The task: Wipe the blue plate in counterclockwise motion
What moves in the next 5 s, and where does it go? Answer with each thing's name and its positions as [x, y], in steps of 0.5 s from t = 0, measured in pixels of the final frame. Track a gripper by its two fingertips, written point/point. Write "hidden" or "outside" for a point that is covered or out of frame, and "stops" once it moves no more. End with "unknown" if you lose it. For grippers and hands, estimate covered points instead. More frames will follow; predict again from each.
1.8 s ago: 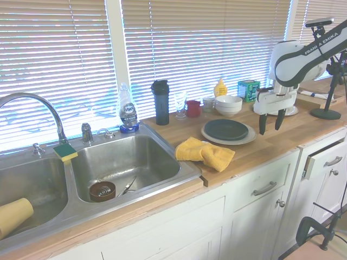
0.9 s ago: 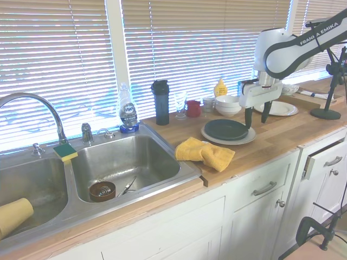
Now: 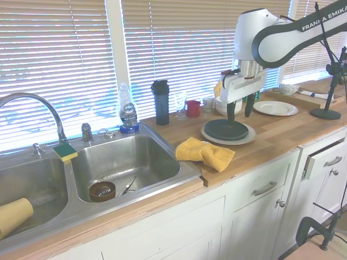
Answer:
yellow cloth: [205, 153] [205, 153] [205, 153] [205, 153] [205, 153] [205, 153] [205, 153] [206, 152] [207, 149] [209, 142] [216, 126]
robot gripper: [232, 124]/[247, 117] [218, 131]/[234, 122] [209, 147]/[224, 135] [203, 161]/[219, 146] [200, 162]/[216, 148] [197, 162]/[214, 149] [197, 160]/[212, 150] [199, 156]/[210, 148] [202, 152]/[208, 144] [208, 140]/[211, 134] [217, 114]/[223, 108]

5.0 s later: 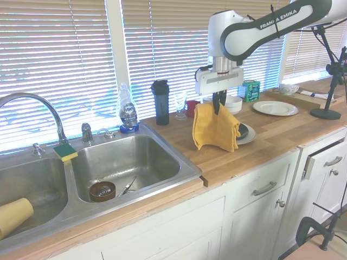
yellow cloth: [216, 126] [224, 109] [227, 111] [229, 115] [228, 123] [226, 126] [224, 127] [232, 128] [242, 128] [238, 126] [232, 127]
dark blue plate: [226, 129] [226, 129] [226, 129] [226, 129] [227, 129] [227, 129] [228, 130] [232, 131] [235, 132] [232, 131] [229, 131]
robot gripper: [217, 114]/[223, 108] [226, 95]/[232, 89] [230, 100]/[236, 94] [231, 108]/[237, 103] [226, 121]/[231, 117] [221, 127]/[226, 124] [218, 129]/[223, 126] [227, 131]/[232, 127] [238, 131]/[243, 127] [233, 129]/[238, 125] [227, 129]/[232, 125]

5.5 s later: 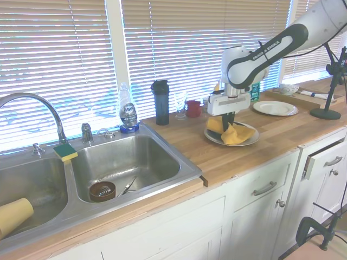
yellow cloth: [230, 131] [236, 128] [241, 125] [232, 125] [221, 129] [231, 128] [239, 126] [227, 122] [215, 126] [222, 124] [229, 121]
robot gripper: [226, 132]/[230, 127] [231, 129]/[236, 125] [237, 127]/[242, 123] [227, 124]/[232, 120] [214, 127]/[219, 123] [226, 127]/[231, 123] [234, 127]/[240, 122] [222, 119]/[227, 115] [208, 123]/[214, 120] [217, 121]/[222, 117] [226, 118]/[231, 114]

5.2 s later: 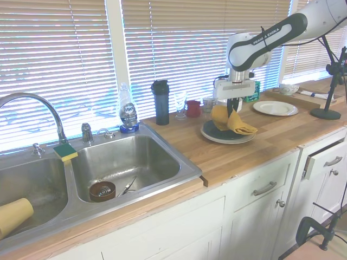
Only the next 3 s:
yellow cloth: [232, 120] [220, 116] [205, 111] [196, 116] [192, 121] [188, 127] [179, 127]
robot gripper: [229, 118]/[235, 113] [220, 106]/[226, 101] [206, 97]/[212, 92] [195, 102]/[200, 97] [189, 107]/[194, 103] [182, 114]/[187, 111] [173, 117]/[179, 114]

